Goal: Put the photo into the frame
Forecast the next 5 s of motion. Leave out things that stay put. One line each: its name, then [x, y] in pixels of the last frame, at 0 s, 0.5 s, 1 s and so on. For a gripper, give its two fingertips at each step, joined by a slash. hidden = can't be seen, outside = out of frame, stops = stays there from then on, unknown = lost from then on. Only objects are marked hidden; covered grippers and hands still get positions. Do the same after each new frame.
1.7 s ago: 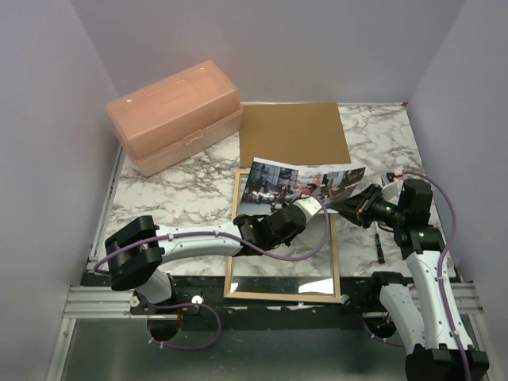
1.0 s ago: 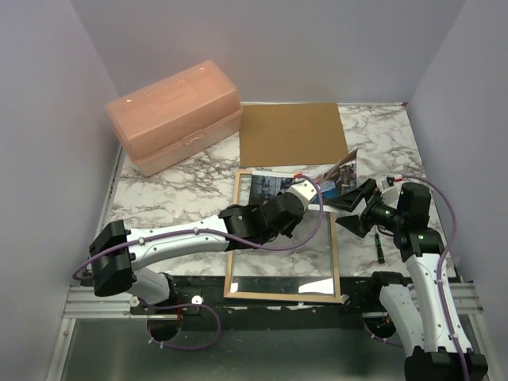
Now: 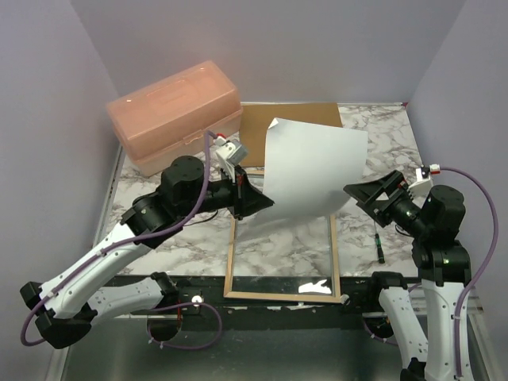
photo print with white back: [306, 179] [294, 209] [283, 238] [273, 243] [267, 241] [268, 235] [272, 232] [282, 232] [286, 233] stops
robot's left gripper: [272, 201]/[273, 201] [253, 203]/[254, 203] [247, 223]/[247, 223] [237, 225]/[237, 225] [227, 228]/[227, 228] [231, 222]/[231, 222] [237, 215]/[237, 215] [246, 217]/[246, 217] [252, 216]/[252, 216] [250, 219]/[254, 218] [245, 217]/[256, 216]
robot's right gripper: [347, 186]/[359, 201] [347, 186]/[359, 201] [346, 192]/[358, 207] [342, 199]/[355, 215] [340, 203]/[354, 218] [337, 213]/[352, 229] [335, 217]/[350, 234] [335, 219]/[349, 235] stops

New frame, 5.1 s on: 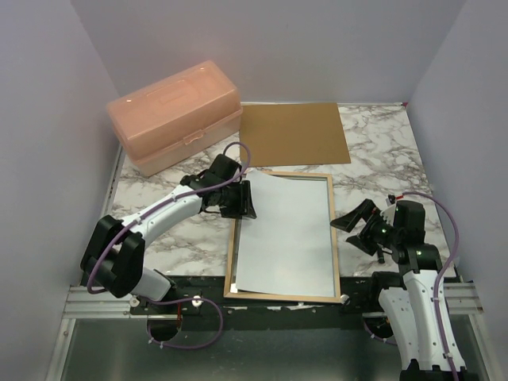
robot's left gripper: [244, 217]/[255, 216] [237, 222]/[251, 221] [224, 239]/[240, 238] [230, 243]/[245, 240] [232, 244]/[246, 241] [228, 251]/[241, 249] [226, 241]/[246, 239] [225, 198]/[244, 193] [226, 163]/[242, 156] [232, 162]/[250, 156] [236, 158]/[258, 150]
robot's right gripper: [333, 222]/[348, 238] [333, 221]/[348, 238] [331, 232]/[347, 250] [329, 239]/[345, 257] [327, 240]/[338, 253] [324, 237]/[334, 250] [325, 213]/[338, 229] [323, 178]/[335, 194] [351, 157]/[360, 175] [351, 143]/[361, 160] [342, 139]/[352, 154]

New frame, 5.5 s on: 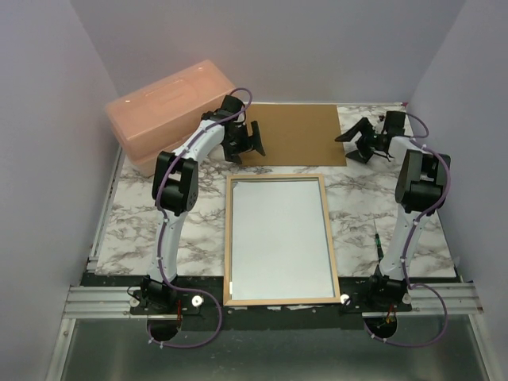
brown backing board: [290, 135] [283, 138] [277, 139] [276, 142] [275, 145] [275, 145] [275, 145] [279, 152] [286, 174] [288, 195] [287, 209]
robot's left gripper: [242, 162]/[263, 154] [244, 163]/[265, 155] [243, 173]/[263, 166] [233, 189]/[256, 183] [236, 238]/[256, 231] [246, 237]/[263, 233] [247, 234]/[263, 232] [240, 237]/[258, 235] [237, 235]/[256, 232] [230, 226]/[253, 233] [230, 225]/[253, 234]
robot's right gripper: [335, 141]/[344, 156] [332, 138]/[338, 155] [319, 144]/[326, 160] [318, 192]/[330, 207] [319, 173]/[331, 187] [315, 159]/[323, 173] [313, 161]/[315, 164] [317, 156]/[317, 157] [326, 192]/[327, 193] [329, 206]/[329, 207] [327, 224]/[336, 235]

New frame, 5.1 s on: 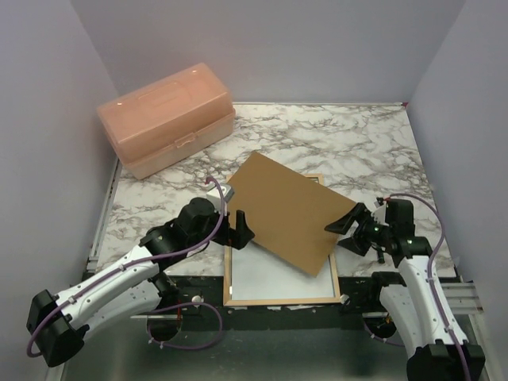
brown backing board: [287, 212] [286, 213] [286, 213] [286, 213] [288, 216] [291, 222] [294, 227] [295, 224] [295, 218] [295, 218] [292, 212]
robot's left gripper: [230, 225]/[253, 234] [235, 233]/[258, 236] [243, 248]/[265, 244] [250, 246]/[269, 236] [253, 244]/[270, 233] [241, 236]/[263, 230] [248, 225]/[271, 222] [247, 216]/[272, 215] [235, 220]/[262, 220] [239, 234]/[263, 231] [245, 233]/[267, 230]
robot's right gripper: [327, 227]/[339, 242] [331, 224]/[347, 241] [329, 192]/[345, 208] [324, 178]/[341, 192] [324, 189]/[340, 202] [327, 214]/[343, 227] [326, 247]/[343, 262] [330, 241]/[348, 258] [331, 229]/[347, 248] [327, 207]/[342, 223] [324, 198]/[333, 208]

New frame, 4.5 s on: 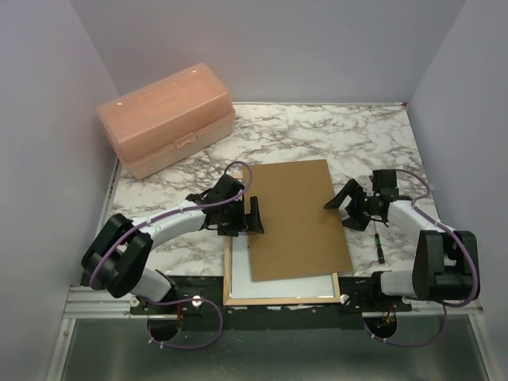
brown backing board: [295, 218] [292, 212] [292, 208] [299, 200] [313, 189] [326, 182] [327, 182] [323, 179] [313, 174] [300, 173] [281, 176]
robot's left gripper: [239, 234]/[263, 231] [245, 233]/[267, 230] [247, 233]/[268, 230] [248, 233]/[269, 229] [248, 222]/[270, 219] [236, 204]/[260, 201] [233, 207]/[257, 204] [235, 205]/[260, 203] [239, 202]/[263, 199] [247, 191]/[266, 187] [260, 169]/[277, 163]
robot's right gripper: [326, 207]/[342, 223] [324, 198]/[333, 207] [327, 187]/[331, 192] [315, 198]/[319, 203] [329, 182]/[329, 183] [353, 174]/[354, 174] [354, 177]/[355, 178] [339, 170]/[340, 170] [307, 170]/[327, 170] [289, 168]/[310, 169] [284, 172]/[301, 173]

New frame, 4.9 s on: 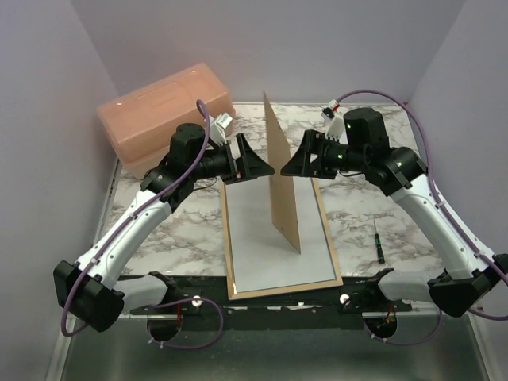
brown backing board: [281, 174] [280, 183] [285, 186] [269, 191] [267, 192] [272, 193] [275, 194] [277, 194] [279, 194] [281, 192] [286, 189]
robot's left gripper: [256, 174]/[273, 169] [255, 173]/[274, 167] [258, 180]/[259, 180] [246, 187]/[246, 187] [230, 192]/[230, 192] [231, 192]/[231, 192] [230, 192]/[230, 192] [230, 193]/[230, 193] [224, 202]/[230, 193] [200, 213]/[217, 203] [217, 232]/[229, 225]
robot's right gripper: [282, 171]/[300, 173] [289, 179]/[306, 181] [292, 191]/[312, 195] [298, 206]/[322, 211] [307, 197]/[326, 205] [309, 196]/[320, 204] [312, 191]/[315, 196] [314, 192]/[314, 192] [313, 194]/[313, 194] [313, 191]/[313, 191] [319, 188]/[319, 188]

